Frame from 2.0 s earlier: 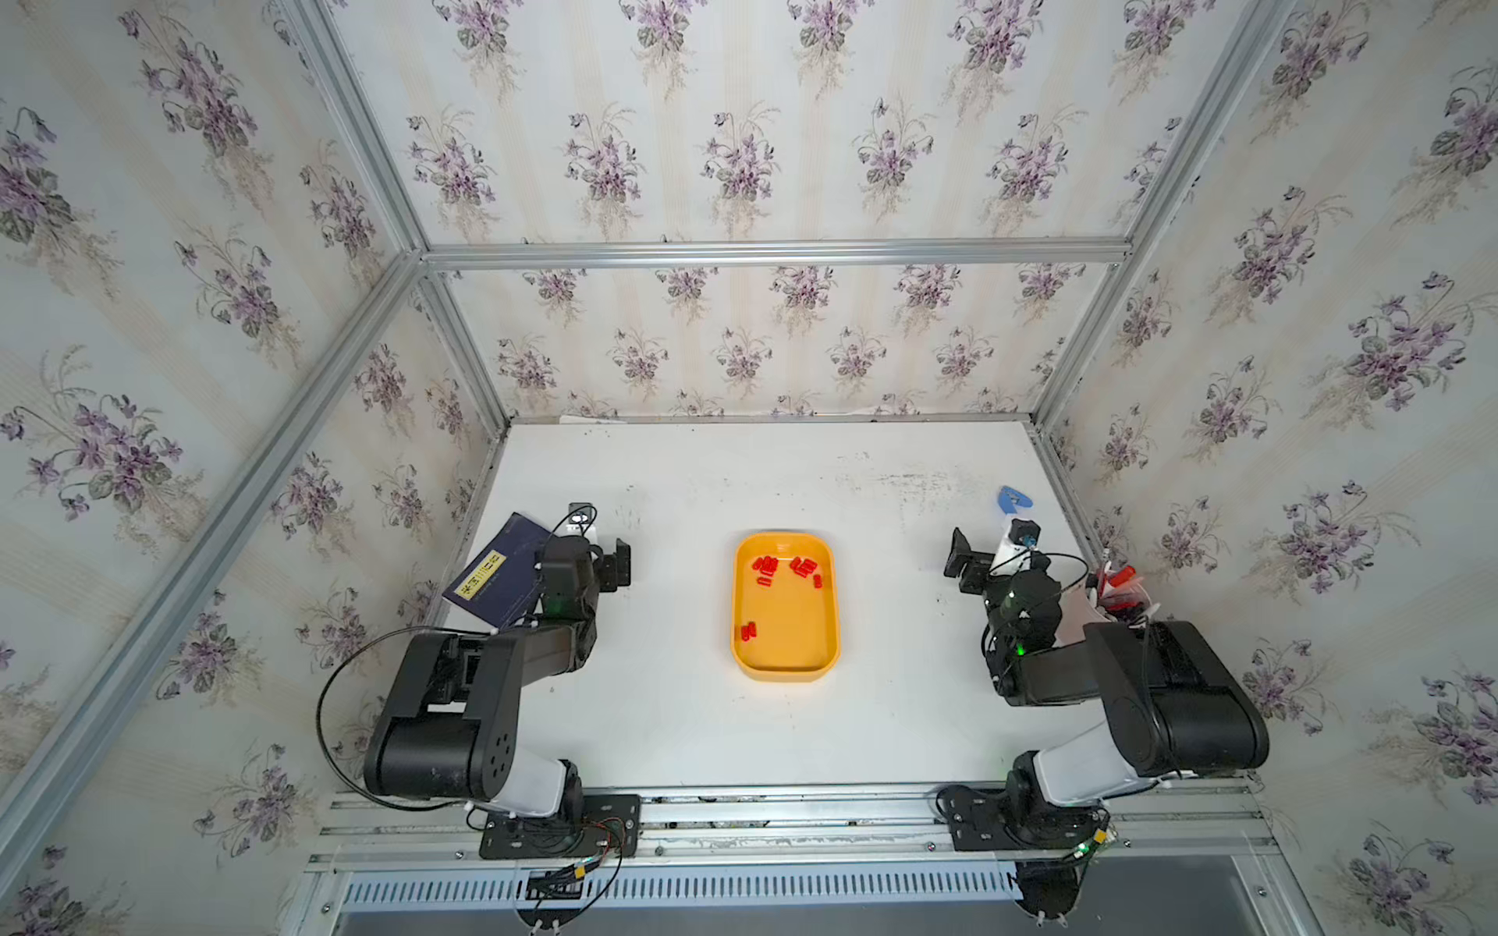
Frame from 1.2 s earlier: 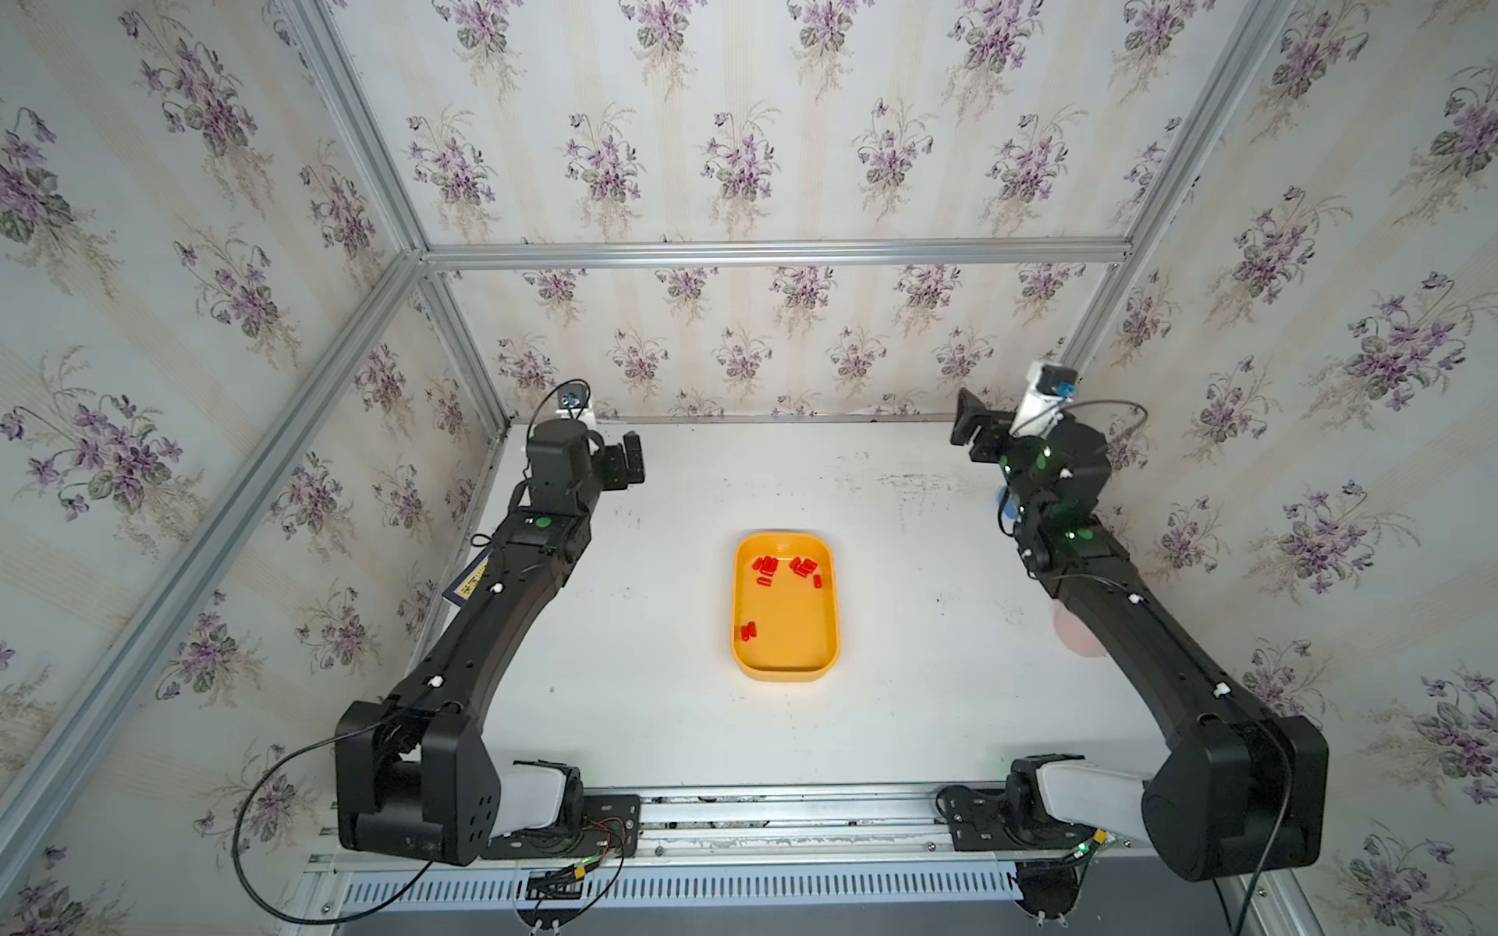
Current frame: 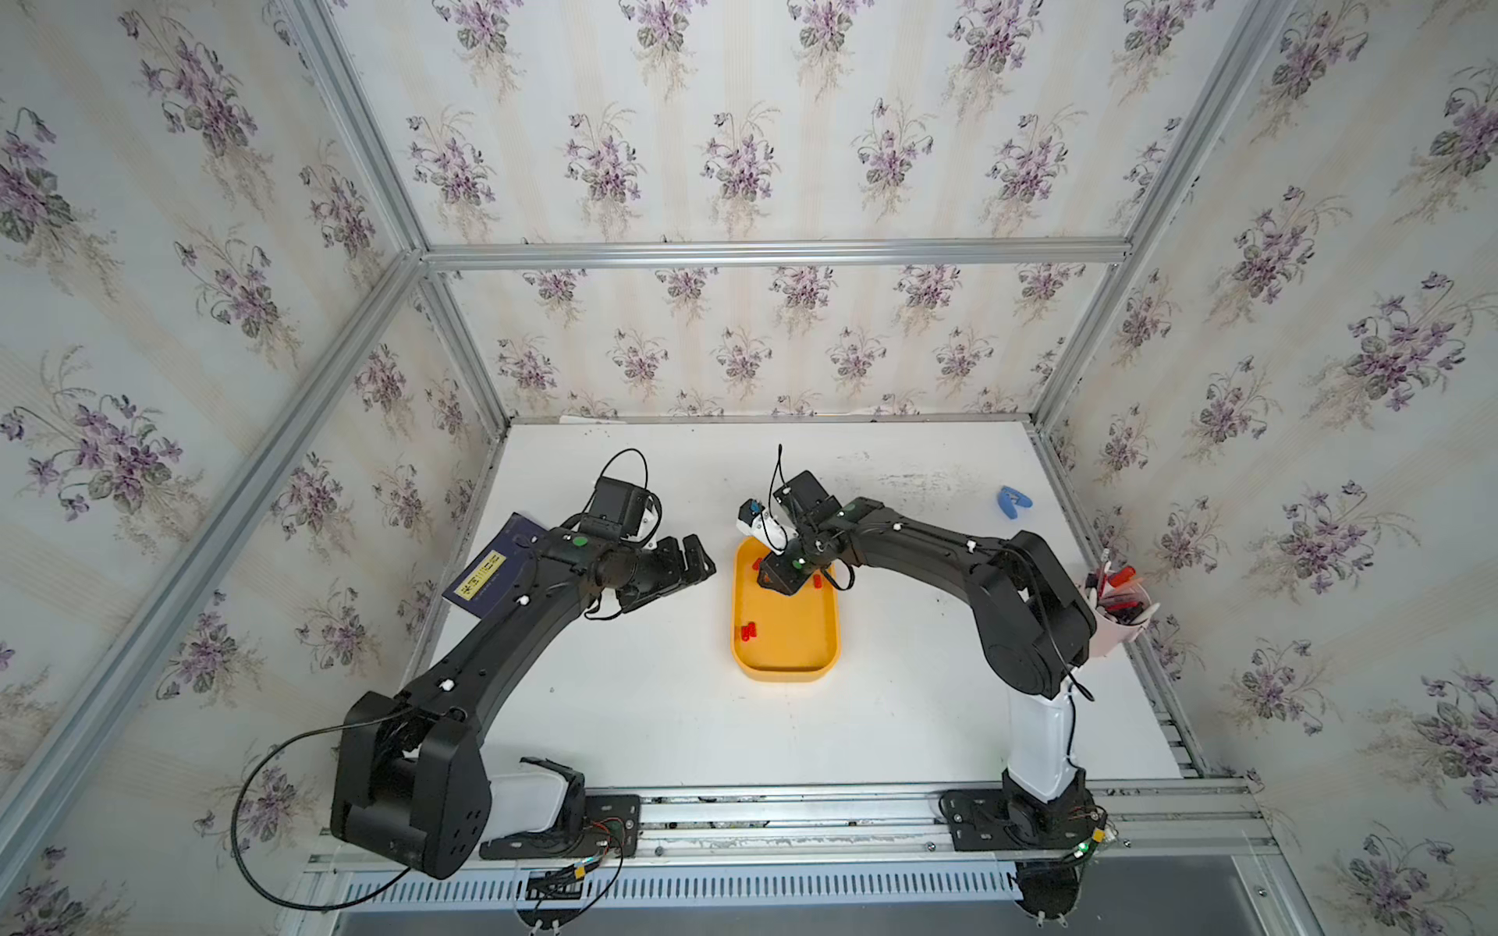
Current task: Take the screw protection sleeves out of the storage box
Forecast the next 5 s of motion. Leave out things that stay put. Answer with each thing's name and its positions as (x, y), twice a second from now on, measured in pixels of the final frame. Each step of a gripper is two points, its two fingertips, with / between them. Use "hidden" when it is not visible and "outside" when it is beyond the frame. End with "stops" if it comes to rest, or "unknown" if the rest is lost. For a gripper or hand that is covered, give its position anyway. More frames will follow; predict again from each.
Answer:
robot's right gripper: (759, 584)/(770, 572) (755, 588)/(764, 577) (756, 585)/(764, 576) (762, 584)/(768, 577) (766, 583)/(770, 579) (771, 554)/(776, 551) (862, 523)/(868, 522) (868, 554)/(873, 553) (864, 555)/(871, 554) (863, 555)/(874, 554) (866, 539)/(879, 537)

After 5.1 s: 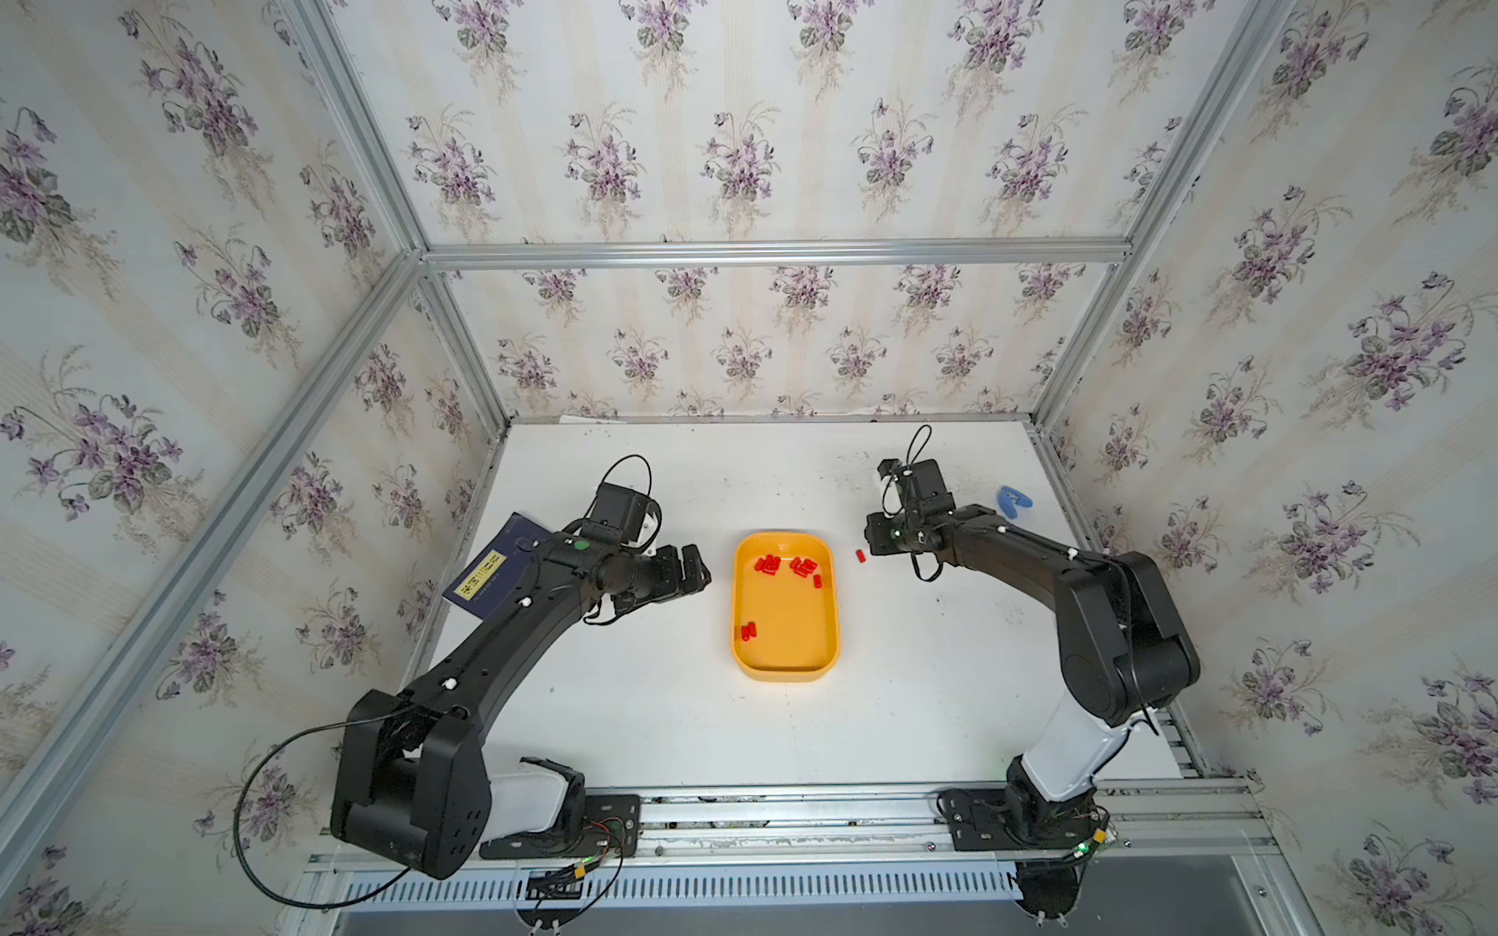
robot's left gripper: (658, 595)/(709, 578) (660, 597)/(710, 581) (660, 599)/(711, 583) (660, 600)/(711, 584) (661, 601)/(711, 585) (661, 602)/(712, 586) (700, 598)/(736, 590) (732, 594)/(756, 594) (734, 594)/(741, 595) stops
robot's right gripper: (866, 533)/(879, 532) (829, 526)/(843, 523) (772, 554)/(784, 546) (784, 566)/(797, 555) (790, 568)/(803, 556) (792, 575)/(804, 563) (789, 562)/(803, 551) (791, 559)/(806, 549) (795, 567)/(810, 557) (790, 576)/(805, 565) (796, 584)/(809, 575)

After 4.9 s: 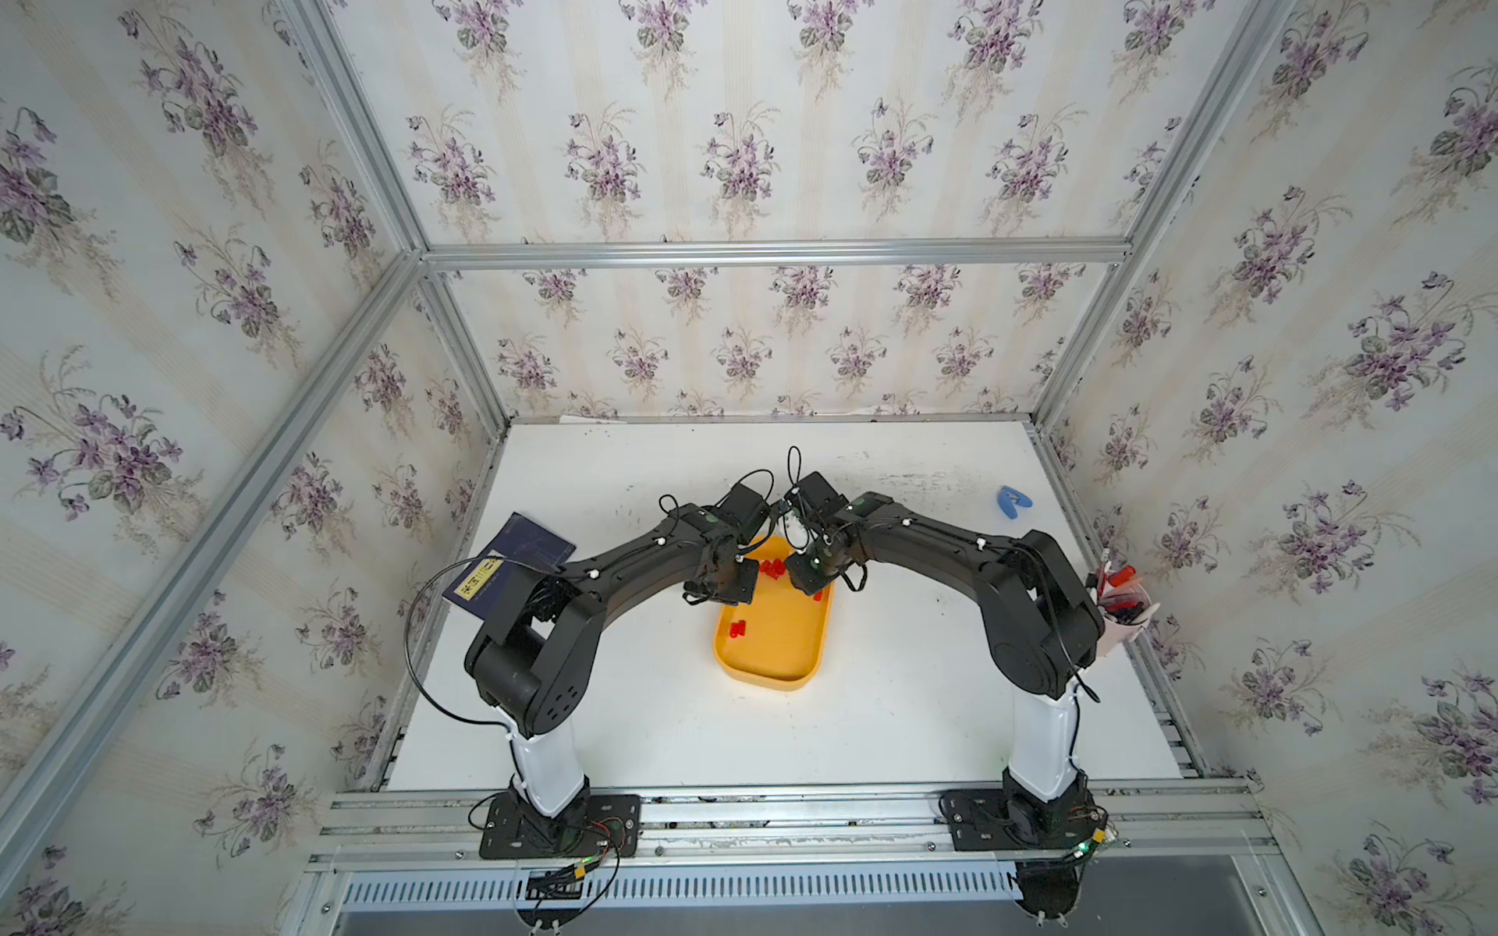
robot's right gripper: (795, 584)/(809, 574) (800, 589)/(812, 581) (804, 592)/(814, 585) (805, 578)/(812, 574) (835, 532)/(842, 531) (874, 540)/(880, 539) (875, 554)/(882, 552) (873, 552)/(881, 549) (873, 544)/(891, 539) (865, 521)/(885, 517) (784, 554)/(802, 547)

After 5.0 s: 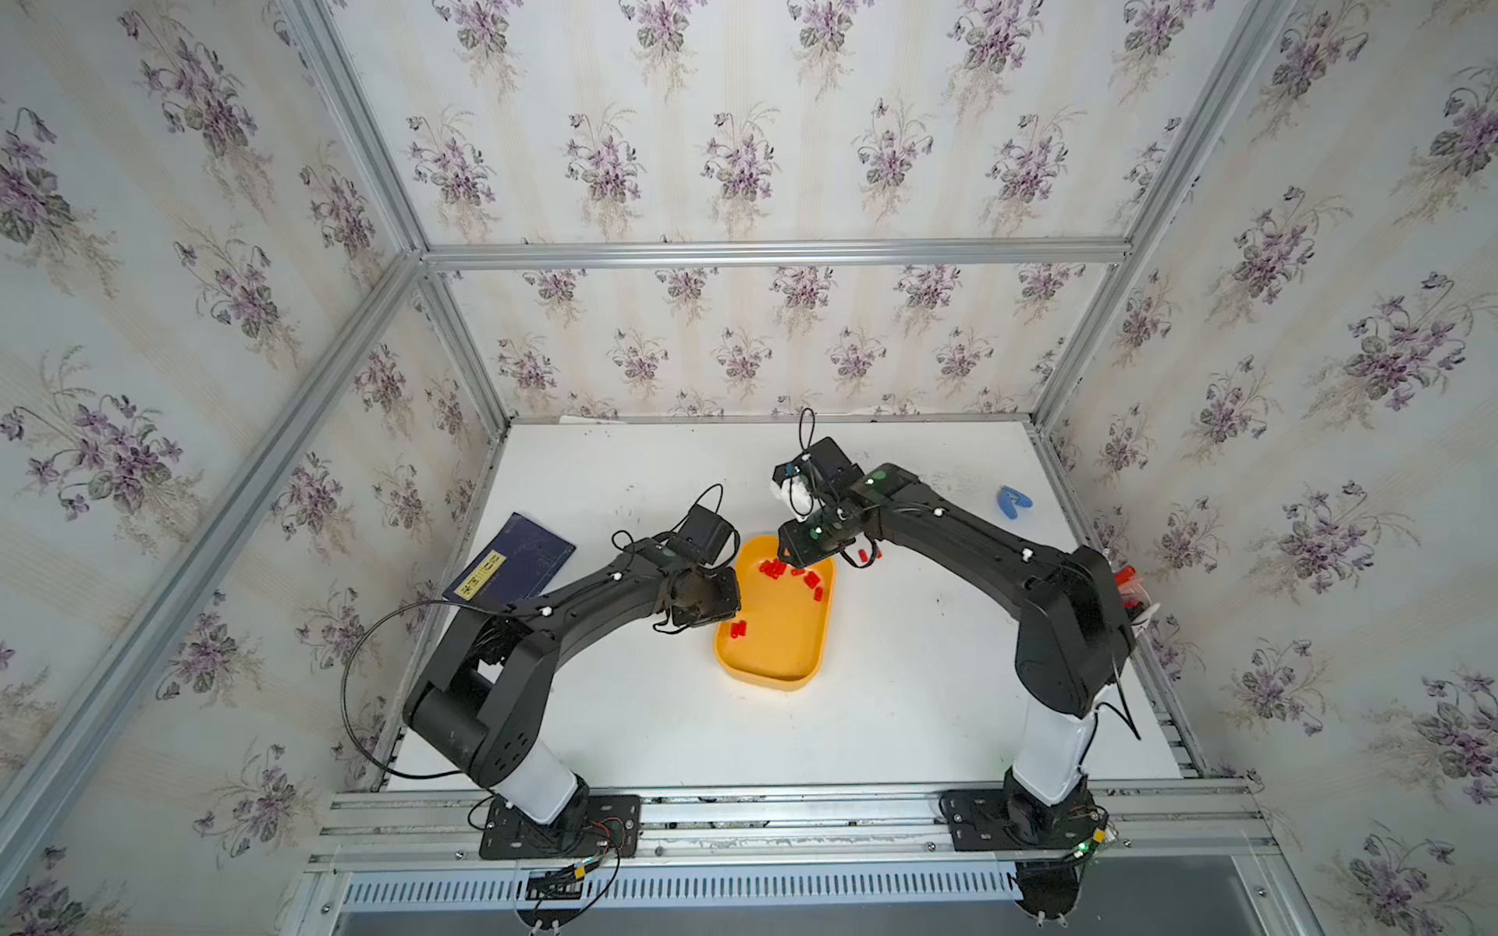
red screw sleeve: (814, 578) (814, 578) hidden hidden hidden hidden hidden hidden hidden hidden (892, 545)
robot's right gripper: (780, 557)/(798, 549) (790, 578)/(808, 569) (799, 586)/(815, 576) (799, 590)/(814, 580) (804, 586)/(816, 578) (809, 582)/(816, 577) (806, 553)/(813, 550) (884, 536)/(892, 534) stops

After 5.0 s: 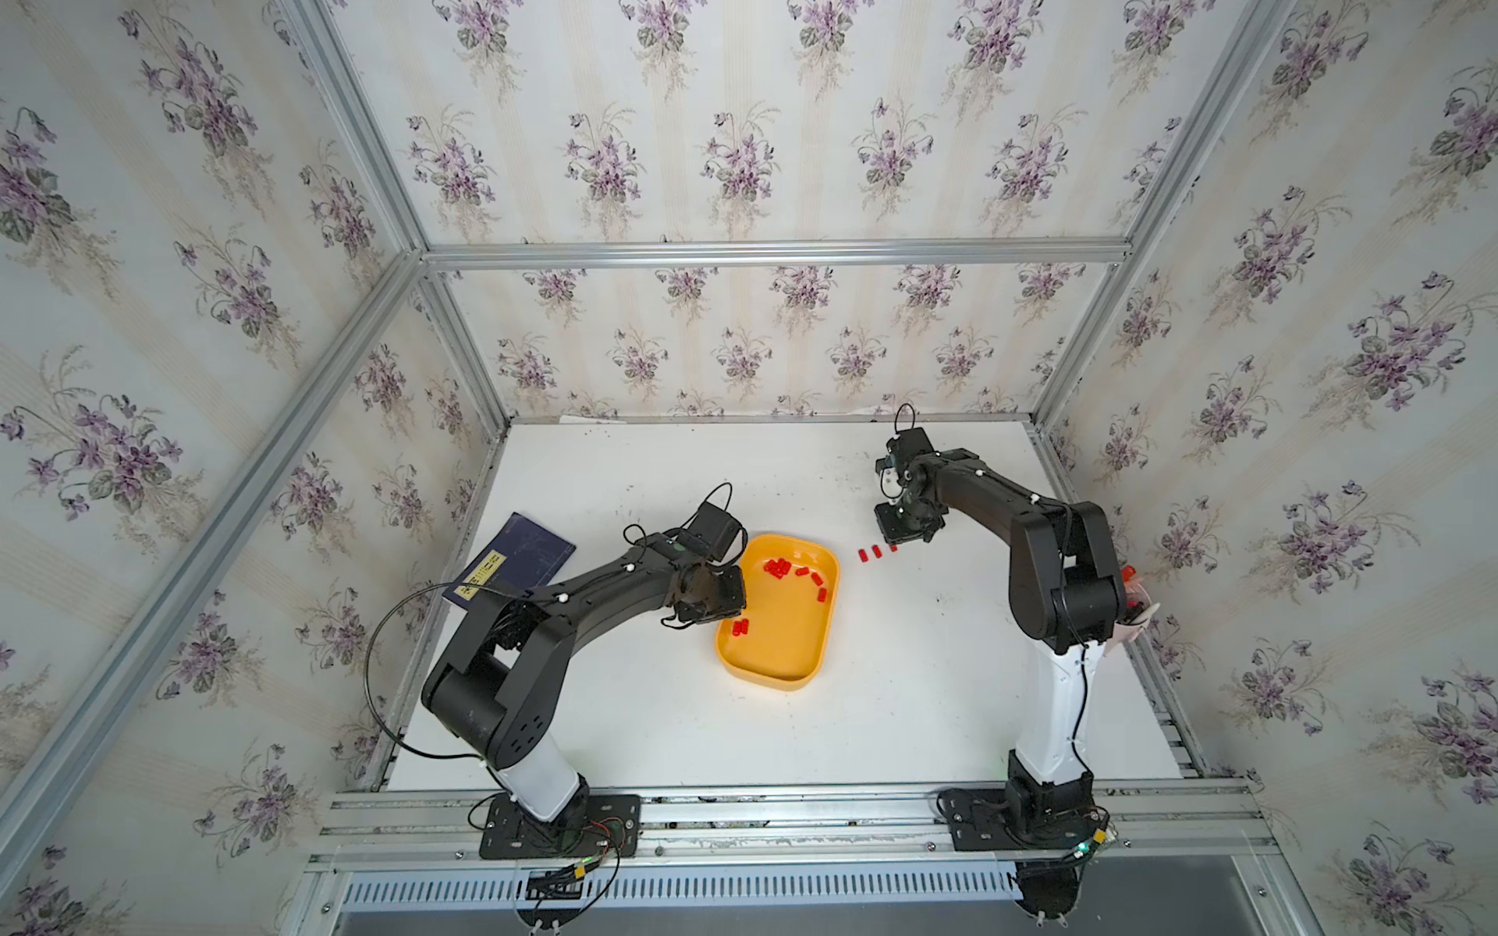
red screw sleeve: (822, 594) (822, 594) (791, 564) hidden hidden hidden hidden hidden hidden hidden hidden
robot's right gripper: (887, 539)/(902, 535) (863, 514)/(882, 511) (782, 549)/(799, 543) (778, 575)/(796, 571) (783, 575)/(803, 571) (791, 574)/(808, 569) (801, 573)/(813, 570) (807, 572)/(812, 570) (802, 547)/(807, 546) (844, 532)/(849, 531) (847, 550)/(852, 549)

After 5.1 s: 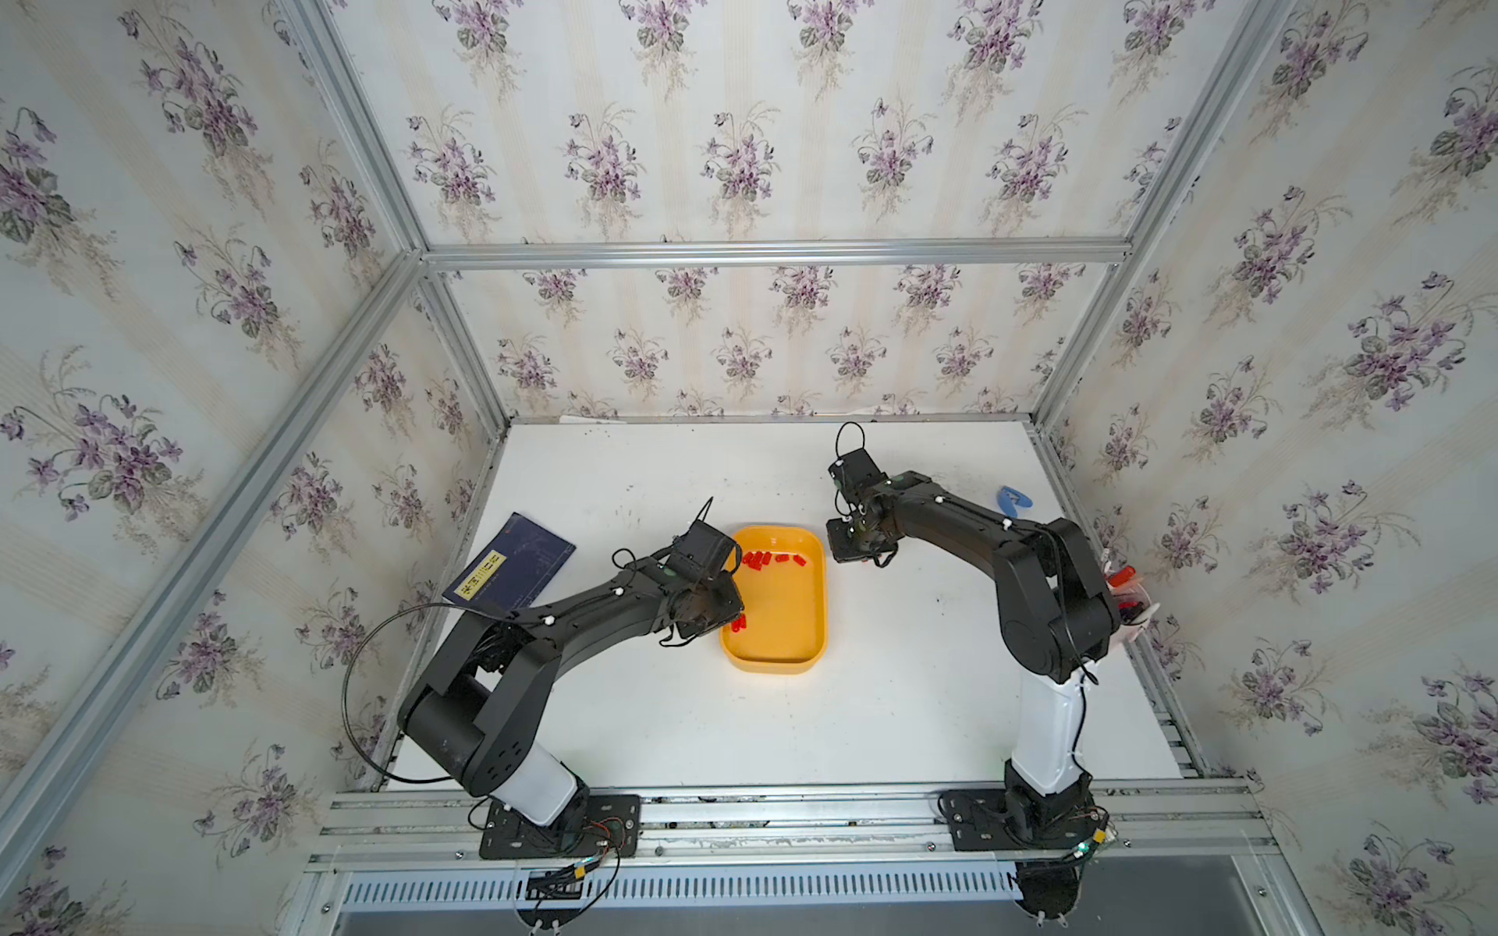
robot's right gripper: (845, 552)/(850, 552) (844, 556)/(851, 555) (843, 556)/(853, 555) (840, 529)/(852, 528) (785, 558)/(797, 554) (784, 559)/(795, 554) (794, 562)/(804, 557) (797, 561)/(807, 556) (802, 563)/(809, 559) (802, 558)/(806, 556) (810, 529)/(814, 528)

